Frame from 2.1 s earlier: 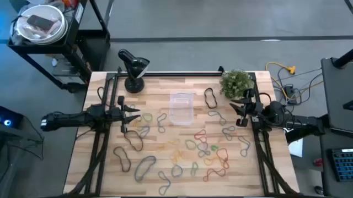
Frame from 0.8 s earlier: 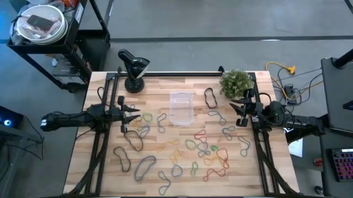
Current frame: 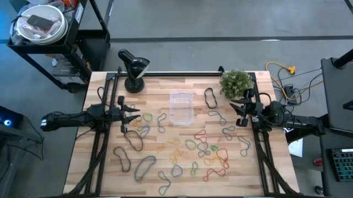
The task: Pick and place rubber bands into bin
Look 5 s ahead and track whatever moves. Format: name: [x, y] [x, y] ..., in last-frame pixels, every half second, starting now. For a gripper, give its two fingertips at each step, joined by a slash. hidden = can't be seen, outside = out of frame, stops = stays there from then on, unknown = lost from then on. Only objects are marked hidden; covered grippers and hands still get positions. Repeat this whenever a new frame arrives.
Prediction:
robot's left gripper: [140, 112]/[141, 115] [140, 110]/[140, 114] [139, 109]/[140, 113] [139, 109]/[140, 113] [139, 108]/[139, 112] [136, 107]/[136, 110] [136, 108]/[136, 112] [130, 107]/[130, 112] [143, 108]/[143, 113] [154, 118]/[152, 122] [148, 128]/[147, 132]
robot's right gripper: [230, 103]/[230, 101] [230, 103]/[230, 100] [230, 103]/[230, 100] [230, 103]/[230, 100] [230, 103]/[230, 101] [232, 104]/[232, 102] [243, 109]/[243, 106] [239, 110]/[239, 107] [224, 107]/[223, 104] [222, 109]/[222, 106] [211, 113]/[211, 111]

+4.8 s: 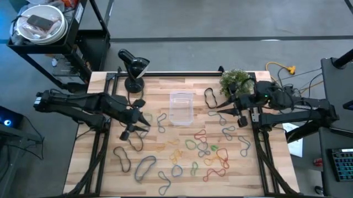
black rubber band: [133, 141] [133, 141] [133, 141] [133, 141] [133, 141] [133, 141] hidden hidden [157, 137] hidden hidden
robot's left gripper: [150, 126]/[149, 130] [149, 131]/[147, 135] [143, 136]/[142, 139] [138, 136]/[137, 138] [142, 137]/[141, 139] [139, 136]/[138, 138] [140, 137]/[140, 137] [156, 131]/[156, 131] [176, 114]/[176, 114] [185, 99]/[185, 99] [183, 103]/[183, 103]
robot's right gripper: [216, 111]/[216, 109] [210, 120]/[209, 117] [216, 133]/[215, 130] [218, 140]/[217, 138] stops

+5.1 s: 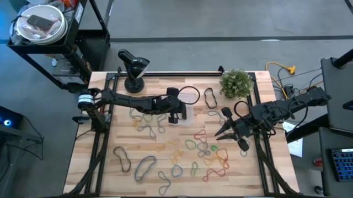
robot's left gripper: [182, 103]/[182, 104] [182, 102]/[182, 106] [171, 113]/[171, 117] [162, 123]/[162, 128] stops
robot's right gripper: [217, 139]/[215, 137] [213, 125]/[212, 123] [209, 115]/[209, 112] [204, 108]/[205, 107] [207, 106]/[209, 104] [213, 113]/[213, 109] [210, 114]/[210, 110] [211, 111]/[211, 107] stops

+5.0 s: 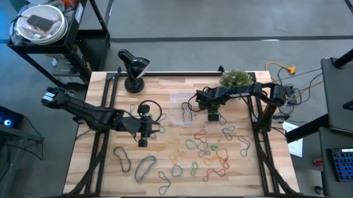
black rubber band: [210, 97] [210, 96] [207, 103] [192, 100] [181, 105] [182, 111] stops
robot's left gripper: [160, 124]/[160, 129] [160, 124]/[160, 129] [160, 124]/[160, 129] [160, 124]/[160, 129] [160, 124]/[160, 129] [160, 124]/[160, 129] [158, 124]/[157, 129] [146, 123]/[146, 127] [147, 115]/[148, 119] [150, 116]/[150, 120] [150, 119]/[150, 121]
robot's right gripper: [211, 109]/[211, 107] [210, 108]/[210, 108] [205, 102]/[205, 102] [193, 102]/[193, 102] [181, 108]/[181, 108] [181, 114]/[180, 111] [185, 118]/[184, 111] [191, 118]/[189, 111] [200, 125]/[199, 118] [205, 132]/[204, 125] [207, 131]/[206, 125]

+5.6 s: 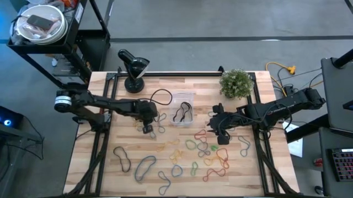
light green rubber band: hidden [167, 118] [178, 114] [184, 115] [186, 116] stops
robot's left gripper: [153, 119]/[153, 119] [167, 116]/[167, 116] [177, 112]/[177, 112] [184, 111]/[184, 111] [184, 110]/[184, 113] [182, 110]/[182, 115] [173, 114]/[173, 119] [168, 120]/[168, 125] stops
robot's right gripper: [208, 131]/[207, 126] [208, 129]/[207, 125] [209, 129]/[209, 125] [209, 129]/[209, 126] [210, 129]/[209, 126] [218, 124]/[218, 122] [213, 117]/[213, 114] [213, 119]/[213, 117] [211, 116]/[211, 114] [211, 120]/[211, 118] [209, 126]/[209, 126]

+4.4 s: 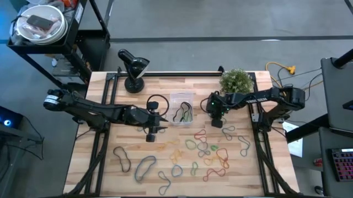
grey rubber band: [218, 117] [217, 118] [209, 117] [193, 115] [184, 114] stops
robot's left gripper: [168, 121]/[167, 126] [168, 121]/[167, 126] [168, 121]/[167, 126] [168, 121]/[167, 126] [167, 124]/[167, 129] [167, 124]/[167, 129] [162, 124]/[161, 129] [153, 125]/[152, 129] [147, 123]/[147, 127] stops
robot's right gripper: [211, 119]/[211, 117] [210, 125]/[210, 125] [200, 123]/[200, 123] [186, 114]/[186, 114] [180, 112]/[180, 112] [181, 111]/[181, 110] [183, 113]/[182, 111] [189, 127]/[188, 125] [195, 137]/[194, 135] [204, 136]/[203, 134] [214, 140]/[213, 138]

